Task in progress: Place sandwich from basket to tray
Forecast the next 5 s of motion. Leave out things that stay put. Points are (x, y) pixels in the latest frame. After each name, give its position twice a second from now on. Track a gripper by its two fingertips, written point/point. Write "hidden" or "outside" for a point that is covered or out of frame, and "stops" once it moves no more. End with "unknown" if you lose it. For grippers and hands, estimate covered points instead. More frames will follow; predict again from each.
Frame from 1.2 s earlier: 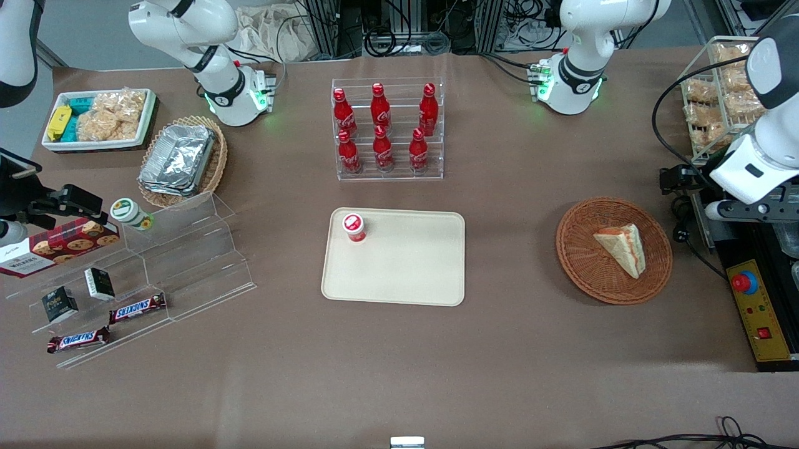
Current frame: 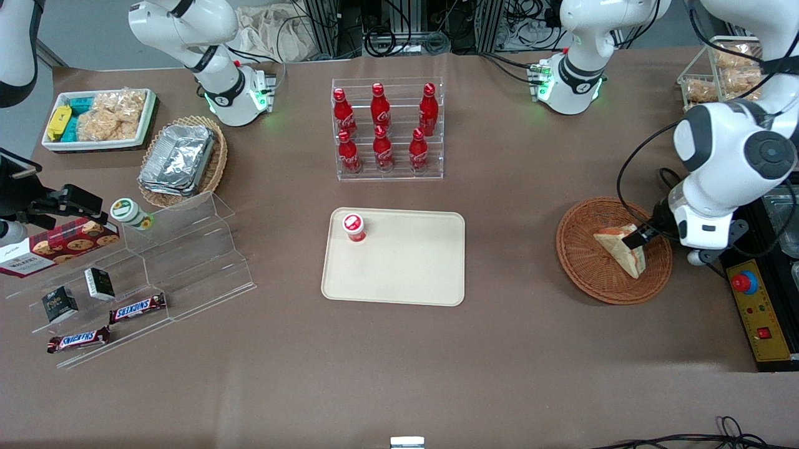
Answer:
triangular sandwich: (623, 248) (623, 248) (624, 250) (637, 252) (639, 254) (593, 254) hidden hidden hidden hidden (436, 262)
right gripper: (627, 237)/(630, 247) (615, 240)/(621, 251) (614, 242)/(621, 252) (628, 243)/(634, 253) (631, 240)/(637, 251) (563, 233)/(569, 244) (497, 247)/(508, 252) (432, 260)/(447, 260) (480, 246)/(490, 250) (534, 231)/(540, 239) (581, 218)/(583, 229)

